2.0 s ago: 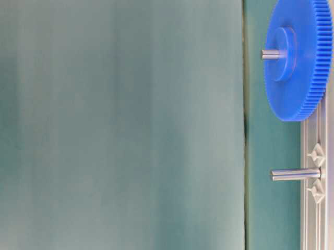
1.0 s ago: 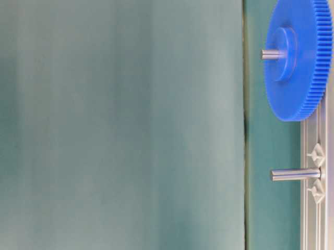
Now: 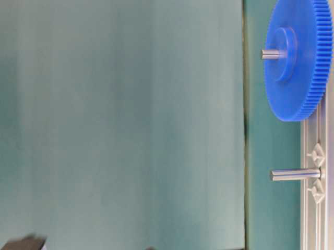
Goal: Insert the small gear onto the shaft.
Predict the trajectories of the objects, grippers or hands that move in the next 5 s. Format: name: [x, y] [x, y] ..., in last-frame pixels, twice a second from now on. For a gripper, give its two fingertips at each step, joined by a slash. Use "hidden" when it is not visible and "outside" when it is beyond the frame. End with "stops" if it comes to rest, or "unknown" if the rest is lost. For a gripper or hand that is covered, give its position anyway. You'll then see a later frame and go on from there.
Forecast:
black robot gripper: outside [288, 215]/[282, 210] [331, 199]/[326, 194] outside outside outside outside outside outside outside outside

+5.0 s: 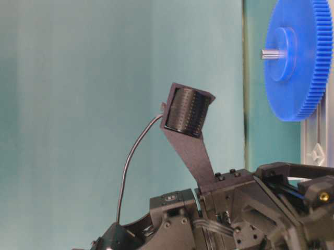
small blue gear: hidden hidden hidden [292, 180] [279, 181] [266, 182] [254, 183] [260, 175] [271, 176] stops
black robot gripper: outside outside outside [287, 178]/[271, 174] [275, 179]/[261, 174] [262, 179]/[250, 175] [250, 180]/[239, 176] [257, 171]/[247, 169] [270, 169]/[259, 168] [271, 168]/[260, 167] [270, 172]/[259, 169]

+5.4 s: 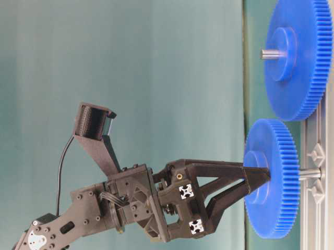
small blue gear: [272, 179] [272, 179] [272, 179] [276, 180] [276, 180] [290, 178] [300, 176] stops
black robot gripper: [270, 174]/[258, 171] [271, 174]/[258, 171] [270, 178]/[258, 171] [274, 179]/[260, 172] [274, 179]/[260, 172] [275, 189]/[257, 180] [266, 184]/[246, 175] [259, 177]/[241, 168] [257, 175]/[239, 167] [234, 173]/[219, 165] [209, 176]/[197, 168]

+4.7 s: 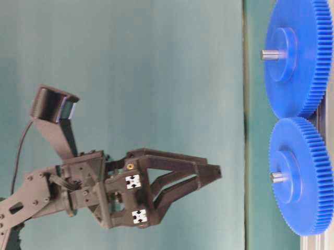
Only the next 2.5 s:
black robot gripper: [220, 172]/[207, 164] [202, 179]/[191, 170] [182, 180]/[173, 171] stops

